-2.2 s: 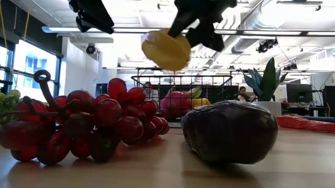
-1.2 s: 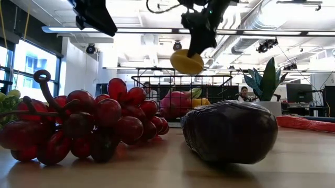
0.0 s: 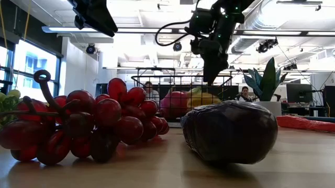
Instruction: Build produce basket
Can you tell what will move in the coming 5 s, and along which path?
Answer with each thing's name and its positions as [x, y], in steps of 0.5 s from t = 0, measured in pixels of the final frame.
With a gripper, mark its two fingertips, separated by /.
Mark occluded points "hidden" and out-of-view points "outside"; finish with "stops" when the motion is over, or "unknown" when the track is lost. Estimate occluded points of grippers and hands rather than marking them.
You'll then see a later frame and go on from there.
robot's left gripper: [114, 36]/[118, 33] [114, 38]/[118, 30] [107, 34]/[104, 16] [78, 31]/[59, 9] [39, 53]/outside outside outside outside outside outside [53, 74]/[53, 74]
robot's right gripper: [205, 82]/[209, 85] [197, 69]/[203, 73] [190, 50]/[198, 57] [181, 28]/[191, 39] [189, 13]/[197, 25] [192, 11]/[199, 22] [192, 11]/[200, 23] [193, 11]/[201, 23] [195, 12]/[202, 24] stops

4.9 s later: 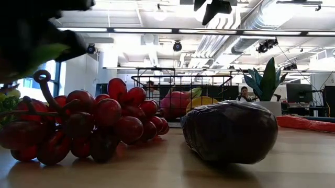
pink dragon fruit: [8, 60] [62, 54] [108, 52] [127, 44] [145, 35] [154, 43] [156, 61] [159, 79] [159, 92] [160, 98] [160, 99]
robot's left gripper: [37, 79]/[36, 79] [115, 61]/[115, 61] [147, 50]/[147, 50] [168, 28]/[168, 28] [168, 18]/[169, 17] [167, 35]/[168, 35] [166, 54]/[166, 54] [166, 68]/[167, 68] [167, 71]/[171, 69] [164, 67]/[171, 64] [157, 44]/[163, 41]
robot's right gripper: [195, 13]/[203, 24] [197, 17]/[207, 27] [199, 23]/[211, 29] [201, 25]/[214, 30] [202, 26]/[215, 30] [202, 26]/[215, 30] [203, 26]/[214, 30] [205, 29]/[215, 31] [210, 31]/[219, 32] [213, 32]/[222, 32] [218, 32]/[228, 33]

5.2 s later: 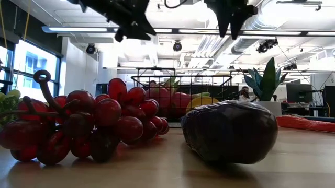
robot's left gripper: [150, 39]/[155, 35] [135, 39]/[139, 35] [134, 38]/[136, 35] [134, 38]/[136, 34] [134, 38]/[136, 35] [134, 35]/[136, 28] stops
robot's right gripper: [223, 37]/[233, 39] [237, 41]/[251, 42] [293, 39]/[307, 42] outside outside outside outside outside outside outside outside

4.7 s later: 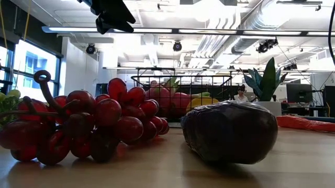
yellow starfruit: hidden hidden hidden hidden hidden [312, 66] [215, 85] [118, 105] [98, 109] stops
robot's left gripper: [134, 32]/[136, 25] [134, 32]/[136, 26] [134, 32]/[136, 26] [134, 32]/[135, 26] [134, 32]/[136, 26] [134, 32]/[136, 26] [134, 33]/[136, 27] [129, 38]/[130, 34] [127, 43]/[130, 35] [111, 50]/[122, 35] [100, 69]/[117, 57]
robot's right gripper: outside outside outside outside outside outside [234, 15]/[240, 31] [201, 21]/[205, 33] [194, 18]/[201, 40] [199, 2]/[201, 27] outside/[215, 13]

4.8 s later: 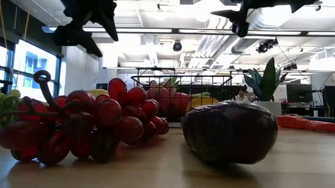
yellow starfruit: [98, 109] [98, 109] [98, 109] [98, 109] hidden hidden hidden hidden hidden hidden [154, 68]
robot's left gripper: [104, 57]/[118, 44] [98, 84]/[117, 75] [82, 85]/[104, 77] [80, 102]/[103, 97] [84, 122]/[109, 117] [93, 123]/[117, 119] [96, 127]/[114, 125] [102, 126]/[109, 125] [103, 126]/[108, 126] [119, 115]/[123, 114] [148, 87]/[151, 85]
robot's right gripper: outside/[209, 12] outside/[217, 17] outside/[218, 20] outside/[218, 20] outside/[218, 20] outside/[218, 21] outside/[219, 21] outside/[219, 21] outside/[219, 21] outside/[218, 21] [218, 2]/[218, 25]

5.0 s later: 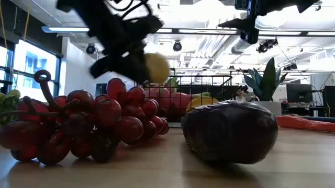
yellow starfruit: [154, 68] [163, 62] [173, 56] [180, 54] [182, 67] [184, 78] [196, 94] [194, 97] stops
robot's left gripper: [148, 87]/[151, 85] [168, 64]/[170, 62] [174, 58]/[176, 56] [181, 68]/[182, 66] [182, 85]/[184, 83] [181, 89]/[185, 86] [183, 87]/[190, 80] [183, 72]/[189, 65] [167, 57]/[172, 50] [139, 43]/[143, 35] [120, 29]/[123, 19]
robot's right gripper: [218, 2]/[218, 25] [213, 9]/[216, 30] [212, 21]/[218, 37] [213, 26]/[221, 41] [214, 27]/[221, 42] [213, 26]/[220, 42] [213, 27]/[220, 41] [214, 27]/[221, 42] [214, 27]/[221, 42] [219, 39]/[228, 54] [237, 48]/[251, 64]

